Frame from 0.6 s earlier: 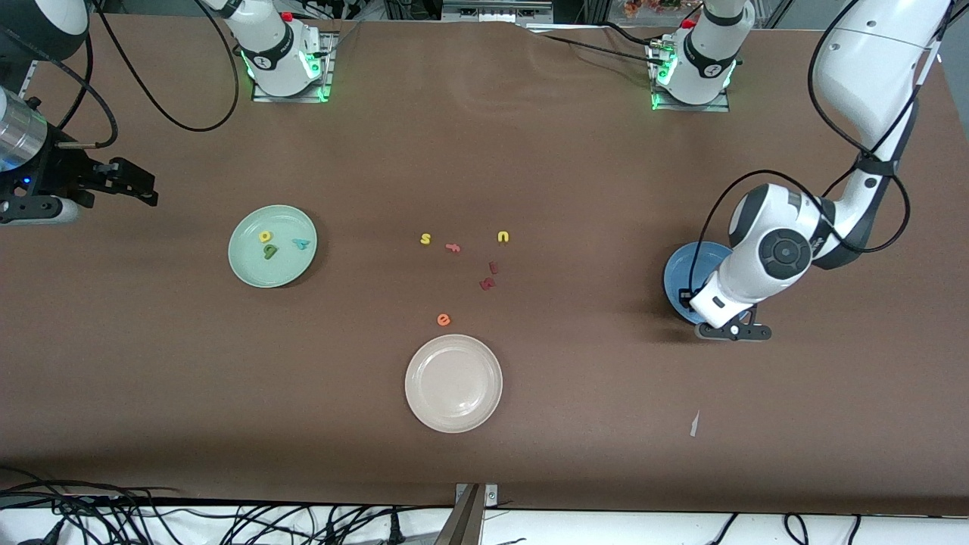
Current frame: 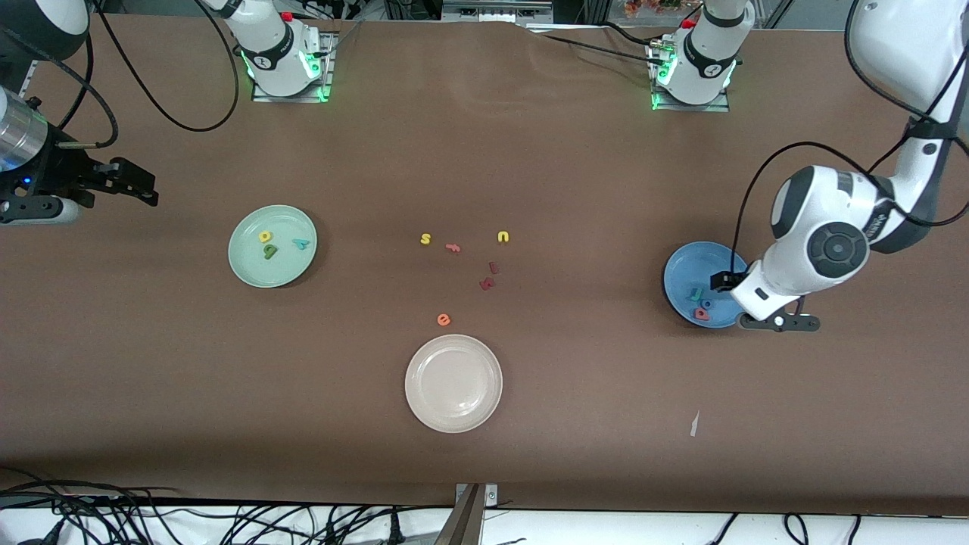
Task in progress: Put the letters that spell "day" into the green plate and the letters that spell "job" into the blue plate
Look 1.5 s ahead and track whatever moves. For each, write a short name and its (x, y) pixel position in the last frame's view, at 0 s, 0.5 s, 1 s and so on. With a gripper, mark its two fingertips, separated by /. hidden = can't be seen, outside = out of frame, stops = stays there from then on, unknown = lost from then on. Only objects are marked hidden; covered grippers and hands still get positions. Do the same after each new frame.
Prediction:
robot's left gripper: (721, 288)/(765, 290) (769, 283)/(817, 277) (786, 272)/(833, 261) (804, 219)/(858, 212)

